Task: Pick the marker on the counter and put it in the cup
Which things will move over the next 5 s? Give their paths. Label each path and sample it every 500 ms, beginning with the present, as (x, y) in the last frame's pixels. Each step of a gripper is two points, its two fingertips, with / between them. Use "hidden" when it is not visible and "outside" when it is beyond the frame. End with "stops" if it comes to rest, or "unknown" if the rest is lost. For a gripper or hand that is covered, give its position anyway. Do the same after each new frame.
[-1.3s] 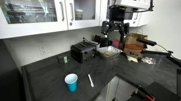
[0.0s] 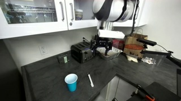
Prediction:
white marker with black tip: (90, 80) (90, 80) (90, 80) (90, 80) (90, 80) (90, 80) (90, 78) (89, 72) (86, 68) (81, 66) (77, 64)
gripper: (105, 55)/(93, 55) (100, 69)/(89, 70) (94, 76)/(85, 77) (94, 76)/(86, 77) (95, 78)/(87, 80) (93, 80)/(89, 80) (91, 79)/(89, 80) (90, 72)/(88, 73) (89, 65)/(87, 66) (80, 64)/(78, 65) (79, 64)/(77, 65)

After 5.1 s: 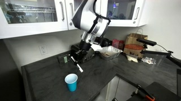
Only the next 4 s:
white marker with black tip: (76, 64) (69, 69) (67, 70) (66, 67) (68, 66) (68, 69) (69, 71) (69, 75) (70, 79)
gripper: (77, 64)/(76, 65) (70, 69)/(69, 69) (67, 72)/(67, 72) (67, 68)/(67, 69) (68, 68)/(68, 69) (68, 70)/(68, 71) (70, 72)/(70, 73) (68, 73)/(69, 75) (68, 67)/(67, 69)

